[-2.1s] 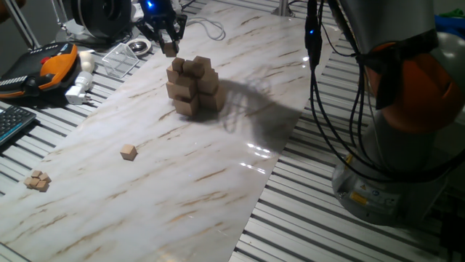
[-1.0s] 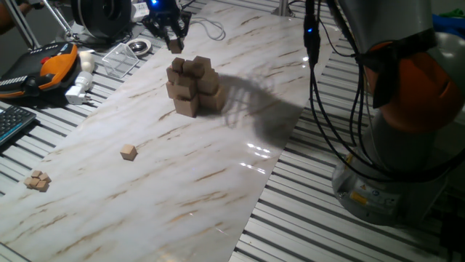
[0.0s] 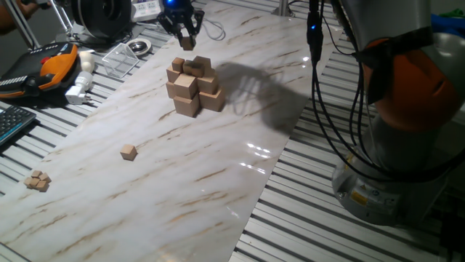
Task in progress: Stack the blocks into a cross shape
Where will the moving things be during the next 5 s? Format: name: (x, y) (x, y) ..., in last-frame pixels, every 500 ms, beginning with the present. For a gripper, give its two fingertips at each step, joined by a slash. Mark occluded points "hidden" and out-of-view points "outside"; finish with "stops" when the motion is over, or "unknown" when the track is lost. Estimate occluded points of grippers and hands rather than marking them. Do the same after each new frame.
small wooden cube: (187, 44) (191, 50) (192, 54) (192, 57) (192, 56) (192, 56) (192, 56) (193, 57) stops
gripper: (183, 44)/(192, 44) (187, 50)/(196, 50) (188, 55)/(196, 55) (188, 58)/(196, 58) (188, 57)/(196, 57) (188, 57)/(196, 57) (188, 57)/(196, 57) (190, 59)/(198, 59) stops

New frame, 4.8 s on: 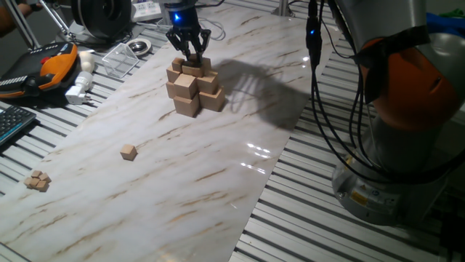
gripper: (191, 61)/(199, 61) (190, 62)/(198, 62) (190, 62)/(198, 63) (189, 63)/(198, 64) (189, 63)/(197, 64) (185, 60)/(199, 61) (186, 56)/(200, 56) (181, 55)/(193, 56) (189, 56)/(190, 56) stops

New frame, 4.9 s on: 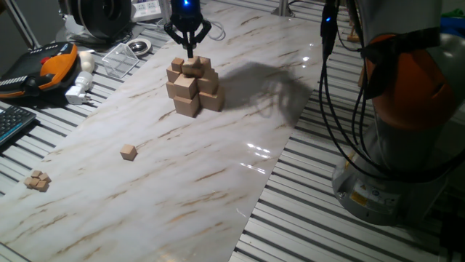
gripper: (190, 56)/(190, 56) (190, 56)/(190, 56) (182, 72)/(182, 72) (178, 83)/(178, 83) (178, 83)/(178, 83) (178, 83)/(178, 83) (167, 98)/(167, 98) (154, 116)/(154, 116) (147, 124)/(147, 124) (147, 124)/(147, 124) (143, 127)/(143, 127)

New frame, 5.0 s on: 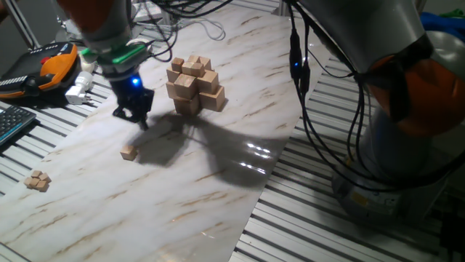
small wooden cube: (129, 152) (129, 152) (129, 152) (129, 152) (129, 152) (129, 151) (129, 146) (133, 133) (141, 122) stops
gripper: (143, 127)/(143, 127) (126, 142)/(134, 134) (117, 147)/(128, 135) (119, 151)/(129, 139) (121, 155)/(131, 142) (124, 153)/(130, 145) (123, 150)/(130, 143) (127, 133)/(135, 127) (134, 121)/(143, 115) stops

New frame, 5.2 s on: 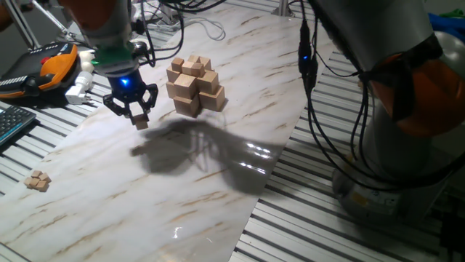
small wooden cube: (141, 122) (140, 122) (150, 105) (160, 89) (168, 80) (174, 77) (179, 74) stops
gripper: (134, 120)/(145, 117) (134, 119)/(145, 118) (145, 103)/(156, 103) (154, 84)/(164, 85) (165, 73)/(174, 75) (171, 68)/(180, 70) (174, 69)/(183, 71) stops

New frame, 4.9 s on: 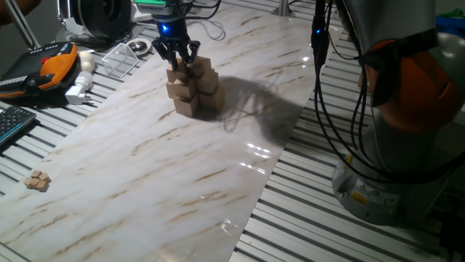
gripper: (177, 70)/(186, 72) (177, 71)/(186, 72) (173, 69)/(188, 72) (165, 68)/(180, 70) (156, 74)/(166, 75) (156, 91)/(156, 91) (149, 98)/(149, 98) stops

